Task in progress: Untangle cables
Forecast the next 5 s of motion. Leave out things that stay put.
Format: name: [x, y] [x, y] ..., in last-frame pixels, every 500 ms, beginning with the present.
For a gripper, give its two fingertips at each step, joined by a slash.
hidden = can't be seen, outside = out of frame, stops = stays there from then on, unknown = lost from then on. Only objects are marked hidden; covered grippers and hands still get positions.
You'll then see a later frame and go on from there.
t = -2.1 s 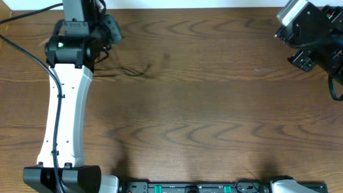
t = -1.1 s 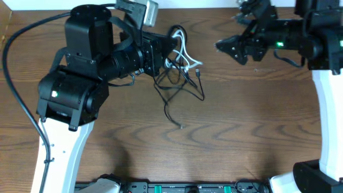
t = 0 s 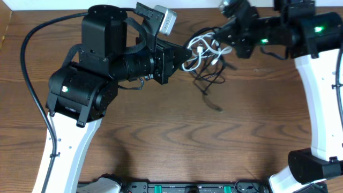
white cable: [205, 51] [205, 67] [167, 57] [151, 55] [168, 50] [188, 51] [190, 47] [216, 39] [241, 30] [271, 28] [329, 53]
short black cable: [203, 70] [201, 80] [167, 75] [144, 72] [161, 64] [178, 64] [183, 62] [181, 50] [180, 39] [153, 29] [70, 43]
long black cable: [208, 64] [219, 67] [174, 79] [149, 74] [167, 70] [184, 70] [191, 69] [211, 56] [230, 44] [255, 33] [307, 58]
robot's left gripper: [189, 52]/[190, 53] [188, 52]/[189, 53] [145, 40]/[147, 40] [140, 35]/[141, 35] [154, 26]/[156, 27] [180, 26]/[182, 26] [191, 24]/[192, 25] [175, 16]/[177, 17] [141, 12]/[142, 12] [97, 10]/[98, 10] [34, 3]/[36, 3]
robot's right gripper: [216, 35]/[216, 35] [256, 23]/[256, 23] [313, 15]/[313, 15] [318, 24]/outside [237, 62]/[246, 41] [203, 83]/[205, 59] [192, 72]/[192, 72] [217, 55]/[217, 55] [270, 35]/[270, 35] [316, 32]/[316, 32] outside

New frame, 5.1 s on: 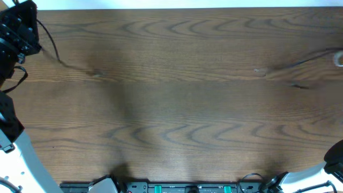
white cable: [340, 58] [324, 49] [281, 44] [252, 41] [234, 38] [222, 39] [217, 36] [213, 40] [212, 38] [215, 39] [216, 39]
short black cable: [54, 46] [105, 46] [142, 49] [159, 75] [163, 92] stops
long black cable: [317, 63] [310, 54] [266, 54] [235, 56] [219, 54] [207, 57] [206, 51] [199, 60] [195, 63] [193, 64] [190, 66]
robot's left gripper: [32, 3]/[34, 3] [59, 2]/[60, 2] [136, 4]/[147, 4] [149, 31]/[172, 35] [154, 45]/[177, 59] [183, 46]/[195, 58] [186, 48]/[194, 56] [185, 46]/[194, 54] [188, 51]/[189, 52] [187, 51]/[188, 52] [190, 48]/[191, 49]
robot's right gripper: outside outside [291, 21]/[291, 21] [265, 12]/[265, 12] [242, 10]/[242, 10] [226, 11]/[226, 11] [224, 5]/[224, 5] [214, 11]/[214, 11] [218, 15]/[218, 15] [216, 38]/[239, 10] [236, 32]/[246, 25]

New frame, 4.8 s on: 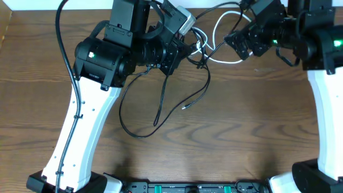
white cable: [217, 40] [215, 39] [217, 24] [236, 27] [203, 41] [135, 62] [145, 65] [151, 66] [161, 71] [172, 71] [178, 69]
long black cable: [192, 65] [186, 68] [154, 59] [147, 61] [146, 65] [149, 68] [156, 66] [169, 71] [186, 79] [196, 76] [198, 73]
robot's left gripper: [190, 50]/[191, 50] [183, 48]/[184, 49] [131, 34]/[132, 34] [114, 30]/[116, 31] [110, 29]/[112, 30] [131, 28]/[133, 29] [142, 32]/[144, 33] [156, 36]/[157, 36] [184, 47]/[185, 48] [201, 39]/[201, 39] [207, 29]/[208, 29]
robot's right gripper: [225, 40]/[252, 17] [240, 29]/[240, 29] [281, 25]/[281, 25] [331, 28]/[331, 28] [329, 30]/outside [255, 35]/[273, 20] [211, 57]/[221, 31] [201, 54]/[209, 26] [195, 51]/[202, 22] [185, 53]/[191, 24] [184, 58]/[191, 26]

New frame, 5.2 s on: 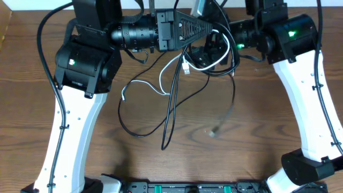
white cable: [179, 69] [178, 69] [177, 69] [175, 70] [169, 71] [160, 70] [175, 56] [168, 55] [126, 74] [108, 94] [160, 103]
long black cable: [199, 74] [201, 71] [202, 68] [200, 65] [193, 60] [176, 48] [183, 39] [152, 37] [76, 50] [78, 67] [144, 83]
robot's left gripper: [210, 27]/[211, 27] [211, 31]/[212, 31] [211, 31]/[212, 31] [210, 25]/[211, 25] [186, 19]/[187, 19] [165, 14]/[165, 14] outside outside outside outside outside/[113, 1]
robot's right gripper: [182, 58]/[187, 33] [171, 62]/[174, 44] [171, 54]/[171, 53] [176, 52]/[176, 52] [188, 44]/[188, 44] [203, 35]/[203, 35] [236, 31]/[236, 31] [254, 27]/[254, 27] [280, 27]/[281, 26] [254, 35]/[280, 18] [235, 37]/[257, 19]

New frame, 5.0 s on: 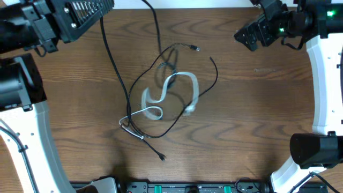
white cable: [160, 103] [146, 107] stops
long black cable: [144, 83] [140, 88] [134, 105] [129, 113] stops
robot's left gripper: outside/[113, 1] [129, 12]/[129, 13] outside/[129, 17] outside outside outside [66, 8]/[95, 2] [46, 17]/outside [75, 47]/[98, 32] [99, 71]/[120, 61] [116, 73]/[125, 73]
robot's right gripper: [235, 37]/[257, 19] [241, 33]/[267, 10] [244, 39]/[272, 15] [252, 49]/[282, 28] [254, 79]/[284, 57] [254, 102]/[283, 70] [249, 107]/[274, 74] stops

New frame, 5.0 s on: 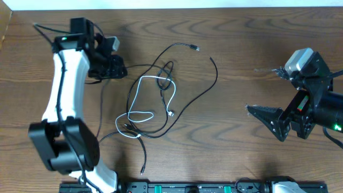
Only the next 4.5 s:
white cable: [146, 106] [146, 103] [146, 101] [147, 101] [147, 101] [147, 101] [148, 101] [151, 101] [151, 90] [150, 74]
long black cable: [129, 113] [133, 104] [137, 98] [139, 99] [139, 98] [140, 98] [140, 98] [140, 98] [138, 95] [140, 81]
robot's left gripper: [116, 73]/[125, 73] [118, 55]/[119, 55] [124, 41]/[125, 41] [128, 43]/[128, 43] [129, 43]/[130, 43] [134, 40]/[135, 40] [134, 38]/[135, 37] [123, 42]/[124, 42] [110, 43]/[111, 43] [145, 3]/[146, 3]
robot's right gripper: [248, 107]/[274, 74] [248, 107]/[274, 74] [248, 107]/[274, 74] [246, 88]/[273, 54] [209, 28]/[223, 21] [173, 48]/[181, 45] [161, 54]/[163, 53] [173, 57]/[173, 57] [228, 34]/[228, 34] [193, 38]/[203, 36]

